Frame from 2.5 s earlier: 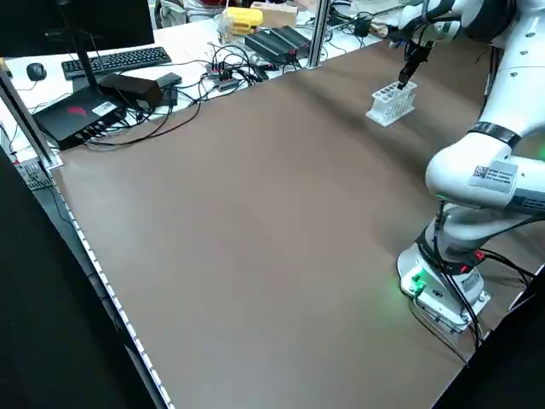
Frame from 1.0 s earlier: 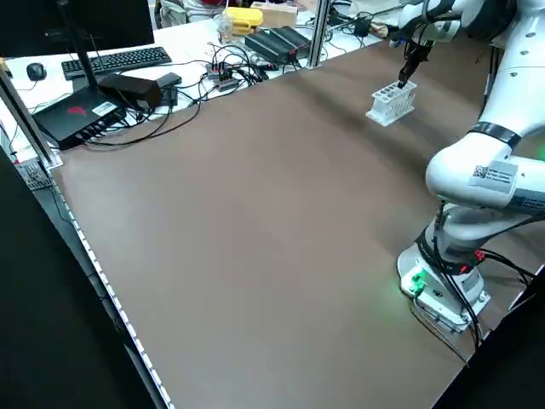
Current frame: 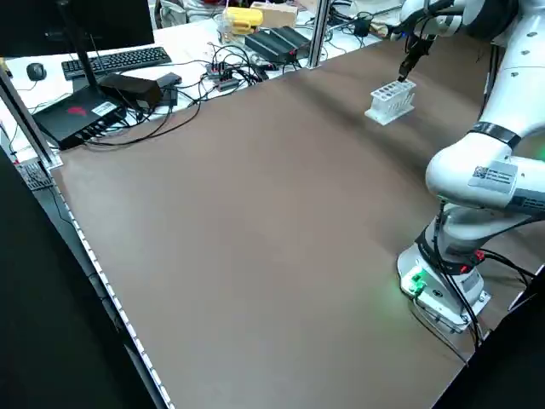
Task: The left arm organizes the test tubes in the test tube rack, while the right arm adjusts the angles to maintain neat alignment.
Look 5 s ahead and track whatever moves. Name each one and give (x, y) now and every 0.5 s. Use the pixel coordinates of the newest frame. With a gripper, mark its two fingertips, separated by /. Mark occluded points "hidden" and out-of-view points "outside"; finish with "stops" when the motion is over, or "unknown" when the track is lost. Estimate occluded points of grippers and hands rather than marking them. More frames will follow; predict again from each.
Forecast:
clear test tube: (396, 90) (399, 79) (401, 67) (396, 65) (394, 67) (393, 69) (393, 72) (393, 75) (393, 78) (393, 81) (393, 84)
left gripper: (399, 79)/(401, 82) (402, 67)/(404, 70) (405, 55)/(408, 58) (400, 53)/(402, 56) (398, 55)/(401, 58) (397, 57)/(399, 60) (397, 60)/(399, 62) (397, 63)/(399, 65) (396, 66)/(399, 68) (396, 68)/(398, 71) (395, 70)/(398, 73)

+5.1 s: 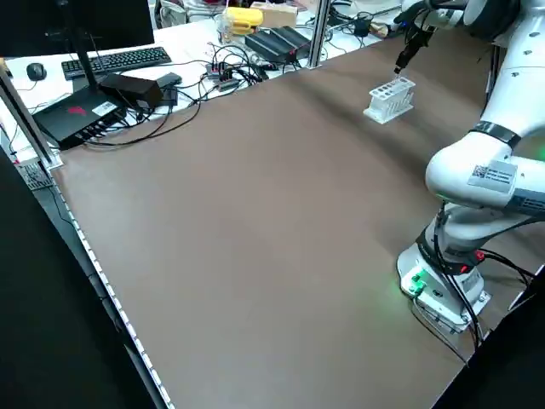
left gripper: (395, 71)/(398, 73) (377, 45)/(380, 49) (359, 20)/(362, 24) outside outside outside outside outside outside outside outside
right gripper: outside outside (436, 35)/(439, 37) (424, 51)/(428, 52) (412, 66)/(416, 68) (403, 76)/(407, 78) (400, 75)/(404, 77) (397, 73)/(401, 74) (396, 65)/(399, 67) (395, 58)/(398, 60) outside

